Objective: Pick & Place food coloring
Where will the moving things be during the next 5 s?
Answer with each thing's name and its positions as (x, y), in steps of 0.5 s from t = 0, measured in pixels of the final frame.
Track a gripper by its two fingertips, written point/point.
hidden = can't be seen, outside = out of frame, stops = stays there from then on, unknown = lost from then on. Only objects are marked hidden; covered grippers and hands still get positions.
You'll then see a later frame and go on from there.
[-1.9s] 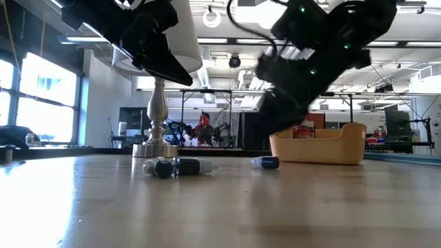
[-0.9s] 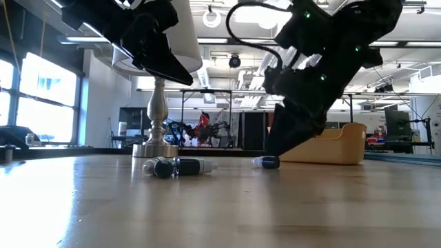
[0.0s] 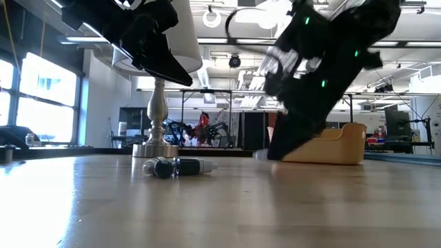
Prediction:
blue food coloring bottle: (267, 154) (319, 103) hidden hidden hidden hidden hidden hidden hidden hidden hidden
robot's right gripper: (269, 156)/(271, 156) (319, 105)/(322, 104) (329, 132)/(332, 130) (314, 128)/(320, 126) (285, 106)/(289, 107) (284, 92)/(286, 96) (226, 87)/(225, 95) (191, 152)/(190, 148) (204, 167)/(201, 162) stops

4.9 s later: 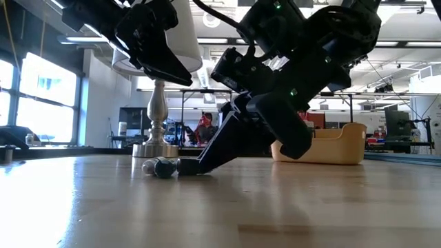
dark food coloring bottle: (196, 166) (194, 156) (266, 99) (324, 102) (328, 128) hidden hidden hidden hidden hidden hidden
robot's left gripper: (191, 83)/(190, 79) (191, 83)/(190, 79) (189, 85)/(188, 81) (189, 86)/(188, 81) (188, 87)/(187, 82) (188, 87)/(187, 82) (188, 87)/(187, 82) (188, 87)/(187, 82) (185, 89)/(183, 83) (155, 114)/(131, 110) (164, 152)/(140, 157)
robot's right gripper: (201, 163)/(200, 159) (200, 156)/(199, 155) (277, 96)/(277, 95) (326, 99)/(329, 97) (334, 130)/(336, 127) (324, 138)/(327, 135) (324, 139)/(327, 135) (309, 123)/(312, 120) (259, 93)/(261, 96) (268, 106)/(269, 108) (268, 105)/(269, 108)

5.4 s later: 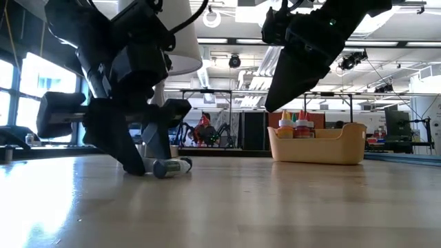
white-labeled food coloring bottle: (151, 165) (175, 147) (199, 128) (218, 114) hidden hidden hidden hidden hidden hidden hidden
dark food coloring bottle: (184, 165) (191, 164) (199, 163) (205, 162) (207, 161) (209, 161) (209, 161) (209, 161) (209, 161) (209, 161) (214, 156)
robot's left gripper: (164, 170)/(139, 176) (158, 175)/(136, 179) (149, 178)/(142, 180) (247, 96)/(246, 98) (332, 90)/(335, 90) (335, 108)/(343, 110) (288, 80)/(293, 84) (190, 40)/(193, 41) (141, 55)/(145, 61) (144, 74)/(147, 76) (152, 68)/(156, 68)
robot's right gripper: (268, 106)/(268, 108) (268, 106)/(269, 108) (268, 106)/(269, 108) (336, 92)/(335, 97) (392, 72)/(391, 74) (437, 101)/(430, 101) (399, 79)/(396, 84) (320, 56)/(320, 59) (248, 96)/(249, 97) (217, 126)/(219, 126) (207, 162)/(210, 158)

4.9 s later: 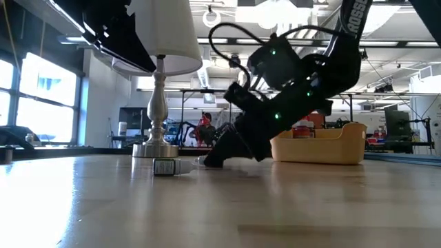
green food coloring bottle: (174, 167) (174, 167) (174, 167) (174, 167) (174, 167) (174, 167) (174, 167) (174, 167) (178, 167) (238, 122) (304, 105)
dark food coloring bottle: (209, 161) (233, 135) (256, 110) (299, 112) hidden hidden hidden hidden hidden hidden hidden
robot's left gripper: (152, 68)/(155, 68) (155, 66)/(159, 65) (155, 66)/(158, 65) (155, 67)/(158, 65) (155, 67)/(159, 65) (151, 72)/(153, 67) (171, 103)/(171, 99) (169, 152)/(170, 154) (165, 171)/(165, 175) (222, 137)/(224, 138) (303, 104)/(307, 103)
robot's right gripper: (207, 157)/(210, 153) (211, 169)/(213, 167) (226, 123)/(228, 123) (313, 103)/(317, 101) (298, 111)/(303, 110) (266, 58)/(265, 65) (267, 56)/(266, 63) (268, 57)/(266, 64) (268, 57)/(267, 64) (312, 31)/(308, 41) (344, 24)/(342, 31)

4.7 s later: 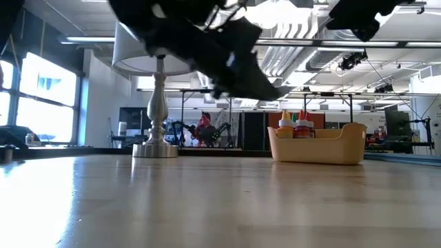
green food coloring bottle: (278, 92) (322, 113) (321, 129) hidden hidden hidden hidden hidden hidden hidden hidden
robot's left gripper: (269, 101)/(273, 99) (319, 116)/(324, 115) (316, 130)/(324, 130) (285, 79)/(292, 75) outside (108, 18)/(95, 10) (102, 22)/(90, 18) (116, 46)/(109, 40) (115, 65)/(106, 60) stops
robot's right gripper: (329, 17)/(326, 26) (346, 26)/(344, 33) (343, 21)/(341, 27) (350, 13)/(344, 20) (372, 5)/(362, 14) outside (391, 6)/(373, 13) (391, 16)/(372, 23) (389, 31)/(371, 38) (389, 42)/(371, 47) (389, 42)/(371, 48)

